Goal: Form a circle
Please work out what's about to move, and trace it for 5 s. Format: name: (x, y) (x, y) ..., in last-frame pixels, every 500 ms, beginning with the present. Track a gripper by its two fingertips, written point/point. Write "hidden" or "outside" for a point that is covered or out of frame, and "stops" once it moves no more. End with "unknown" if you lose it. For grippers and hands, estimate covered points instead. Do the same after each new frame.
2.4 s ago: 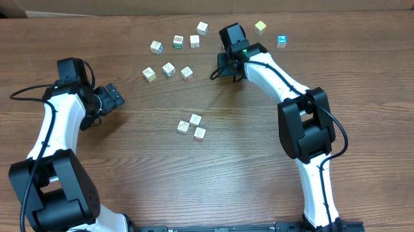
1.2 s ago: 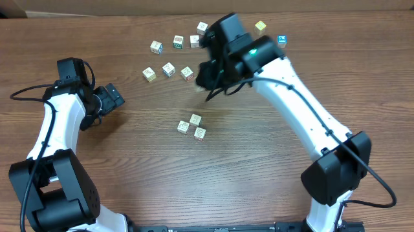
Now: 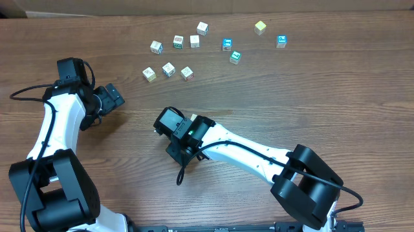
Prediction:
robot's left gripper: (94, 118)/(119, 100) (94, 118)/(119, 100) (94, 118)/(119, 100) (94, 118)/(119, 100) (94, 118)/(119, 100) (92, 106)/(116, 88) (114, 90)/(114, 90) (113, 106)/(134, 91) (132, 132)/(159, 127) (158, 159)/(182, 162) (164, 152)/(185, 157)
robot's right gripper: (179, 153)/(184, 148) (179, 152)/(183, 147) (176, 154)/(185, 144) (168, 129)/(179, 119) (252, 93)/(283, 93) (277, 80)/(307, 88) stops

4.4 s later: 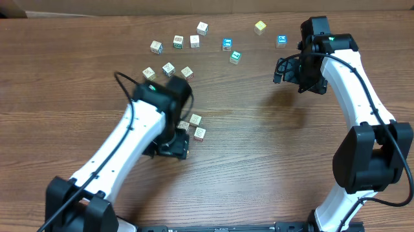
robot's left gripper: (155, 155)/(179, 158) (171, 156)/(191, 161) (165, 143)/(186, 149) (173, 150)/(188, 157) (173, 146)/(187, 153) (177, 148)/(189, 156) (181, 147)/(190, 153) (178, 150)/(188, 156) (183, 144)/(190, 148) (181, 141)/(190, 147) (177, 143)/(191, 151)

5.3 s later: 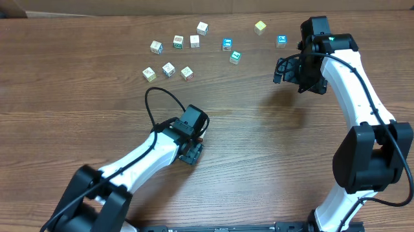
robot's left gripper: (173, 143)/(192, 153) (177, 139)/(194, 147) (182, 144)/(191, 149) (181, 141)/(189, 145) stops

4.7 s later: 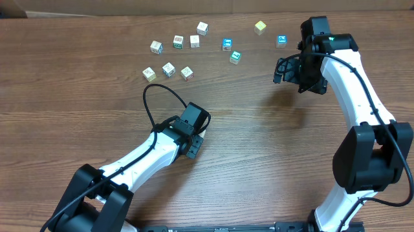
robot's left gripper: (182, 139)/(189, 143) (181, 138)/(191, 143) (177, 132)/(195, 141) (145, 110)/(176, 108) (137, 111)/(168, 106) (137, 111)/(168, 106) (135, 111)/(166, 106) (131, 98)/(162, 95) (131, 119)/(161, 117) (131, 130)/(161, 128) (130, 139)/(160, 137)

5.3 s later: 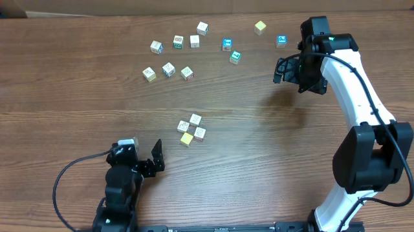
robot's left gripper: (128, 144)/(158, 142) (118, 136)/(152, 137) stops
robot's right gripper: (276, 80)/(306, 88) (276, 80)/(306, 87) (276, 80)/(306, 87) (276, 80)/(306, 88) (276, 80)/(306, 88) (276, 80)/(306, 88) (277, 77)/(307, 85) (278, 86)/(307, 93) (277, 110)/(306, 117) (276, 116)/(303, 123) (276, 125)/(302, 131)

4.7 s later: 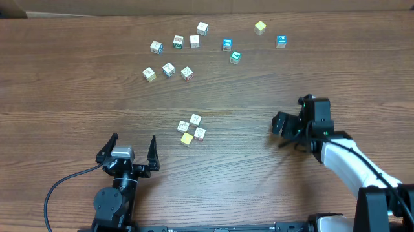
robot's right gripper: (275, 122)/(302, 128) (275, 126)/(302, 131) (276, 134)/(302, 136) (278, 137)/(304, 139) (279, 140)/(306, 141) (279, 138)/(309, 130) (282, 136)/(316, 126) stops

